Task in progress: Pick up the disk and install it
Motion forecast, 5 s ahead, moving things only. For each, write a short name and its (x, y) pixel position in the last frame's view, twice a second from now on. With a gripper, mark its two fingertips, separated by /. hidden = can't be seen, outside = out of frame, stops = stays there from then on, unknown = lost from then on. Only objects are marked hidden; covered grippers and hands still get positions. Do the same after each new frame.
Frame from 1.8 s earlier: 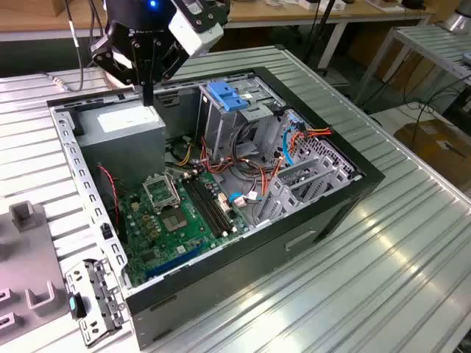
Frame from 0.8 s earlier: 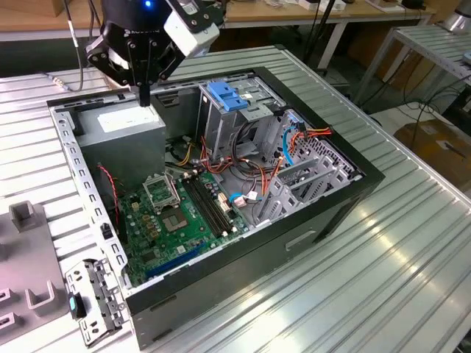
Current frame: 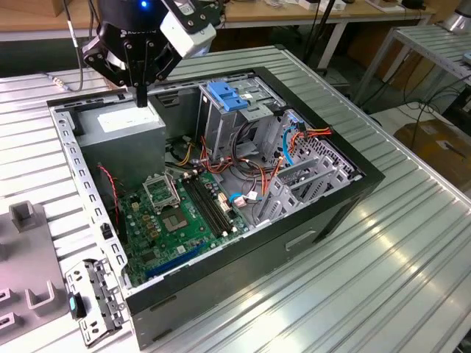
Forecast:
gripper: (143, 106)/(143, 107) (141, 107)/(141, 107) (140, 107)/(139, 107) (138, 108)/(138, 108) (137, 108)/(136, 108) (135, 109)/(134, 109) (133, 109)/(132, 109) (131, 110)/(130, 110) (129, 110)/(128, 110) (127, 111)/(126, 111) (124, 111)/(124, 111)

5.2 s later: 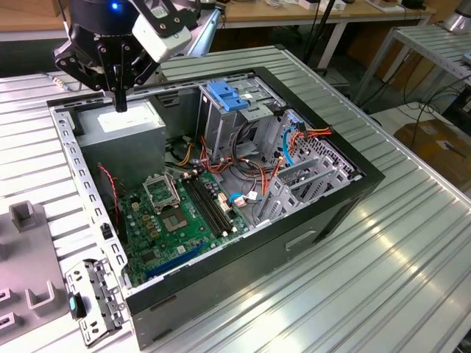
gripper: (123, 112)/(123, 112) (121, 112)/(121, 112) (119, 113)/(119, 113) (117, 113)/(117, 113) (115, 114)/(115, 114) (113, 114)/(113, 114) (111, 115)/(111, 115) (109, 115)/(108, 115) (106, 116)/(106, 116) (104, 116)/(103, 116) (101, 117)/(100, 117)

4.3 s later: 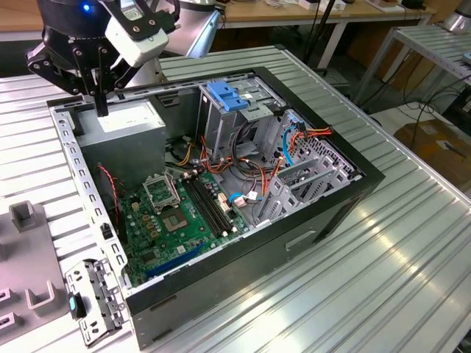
gripper: (105, 116)/(104, 116) (102, 117)/(101, 117) (100, 117)/(99, 117) (98, 118)/(97, 118) (95, 118)/(94, 119) (92, 119)/(92, 119) (89, 120)/(88, 120) (86, 120)/(85, 121) (83, 121)/(82, 121) (79, 122)/(78, 122) (76, 123)/(75, 123)

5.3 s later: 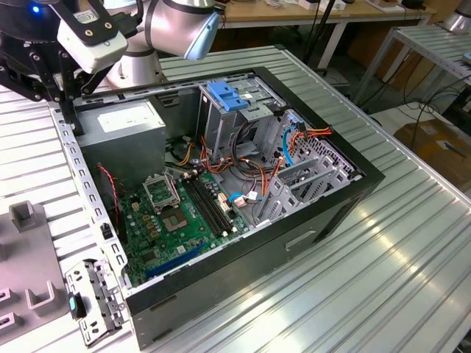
gripper: (73, 123)/(73, 123) (71, 124)/(70, 124) (67, 125)/(67, 125) (64, 126)/(64, 126) (61, 126)/(61, 126) (57, 127)/(57, 127) (55, 128)/(54, 128) (52, 128)/(51, 129) (49, 129)/(48, 129) (44, 130)/(44, 130) (32, 133)/(31, 133)

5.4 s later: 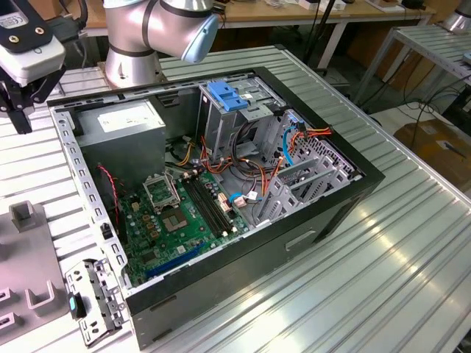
gripper: (29, 134)/(28, 134) (28, 134)/(27, 134) (24, 135)/(24, 135) (14, 137)/(13, 137) (2, 140)/(1, 140) outside outside outside outside outside outside

